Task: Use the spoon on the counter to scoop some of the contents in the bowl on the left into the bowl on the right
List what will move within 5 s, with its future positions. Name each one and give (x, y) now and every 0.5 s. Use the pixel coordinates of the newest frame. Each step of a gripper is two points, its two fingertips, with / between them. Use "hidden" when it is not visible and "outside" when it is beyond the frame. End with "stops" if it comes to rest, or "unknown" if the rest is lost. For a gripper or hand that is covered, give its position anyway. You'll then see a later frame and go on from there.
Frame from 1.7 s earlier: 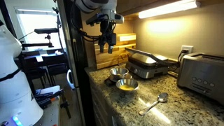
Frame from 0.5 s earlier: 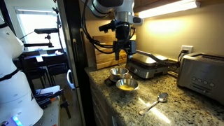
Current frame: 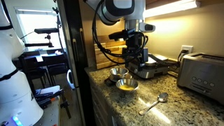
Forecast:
gripper: (140, 71)/(128, 68) (142, 71)/(129, 67) (158, 79)/(143, 74) (168, 95)/(151, 87) (173, 104)/(155, 95) (171, 106)/(153, 96) (169, 110)/(152, 100) (167, 109)/(151, 99) (164, 107)/(155, 101) (159, 105)/(157, 104) (157, 105)/(156, 105)

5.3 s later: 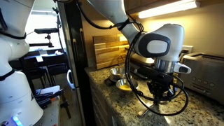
metal spoon: (154, 105) (155, 94) (146, 100) (145, 100) (145, 100) (145, 100) (145, 100) (145, 100) (145, 100) (147, 101) (150, 102)
gripper: (157, 105)/(156, 104) (158, 95)/(157, 94) (148, 81)/(146, 81) (150, 82)/(147, 81) (166, 95)/(154, 90) (167, 100)/(151, 91) (162, 102)/(147, 92) (158, 109)/(143, 97) (160, 109)/(145, 98) (170, 112)/(154, 101) (173, 111)/(156, 101)

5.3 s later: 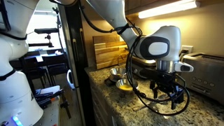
gripper: (173, 109)/(156, 99) (170, 109)/(156, 98) (170, 107)/(156, 96) (168, 106)/(155, 95) (165, 108)/(153, 97) (163, 110)/(151, 98) (161, 112)/(149, 100) (157, 110)/(150, 102) (153, 107)/(148, 101) (154, 107)/(149, 101) (155, 105)/(153, 103)

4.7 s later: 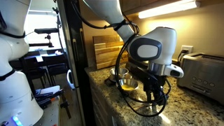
metal spoon: (152, 103) (152, 103) (152, 103) (151, 103) (151, 103) (151, 103) (151, 103) (151, 103) (151, 102) (150, 100) (149, 96)
gripper: (154, 107)/(149, 102) (155, 104)/(154, 103) (154, 103)/(153, 102) (152, 94)/(150, 94) (154, 91)/(150, 89) (160, 103)/(148, 95) (164, 107)/(148, 97) (159, 106)/(151, 100) (155, 102)/(154, 102) (153, 99)/(152, 98) (152, 90)/(151, 89)

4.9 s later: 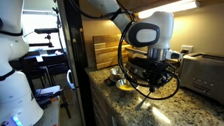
metal spoon: (148, 95) (149, 98) (149, 99) (149, 99) (149, 99) (149, 99) (150, 99) (153, 101) stops
gripper: (153, 92)/(152, 91) (153, 88)/(152, 87) (158, 104)/(157, 103) (159, 99)/(151, 94) (160, 101)/(145, 93) (158, 104)/(143, 95) (161, 105)/(145, 97) (169, 108)/(151, 99) (173, 108)/(155, 101) (168, 108)/(151, 99) (170, 106)/(153, 97)

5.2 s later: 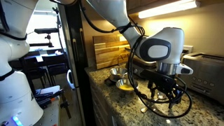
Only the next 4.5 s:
gripper: (170, 108)/(153, 98) (168, 106)/(156, 99) (166, 105)/(155, 98) (164, 104)/(155, 98) (162, 103)/(154, 98) (159, 102)/(152, 98) (160, 103)/(152, 98) (157, 101)/(155, 100) (157, 101)/(156, 100) (157, 95)/(156, 94)

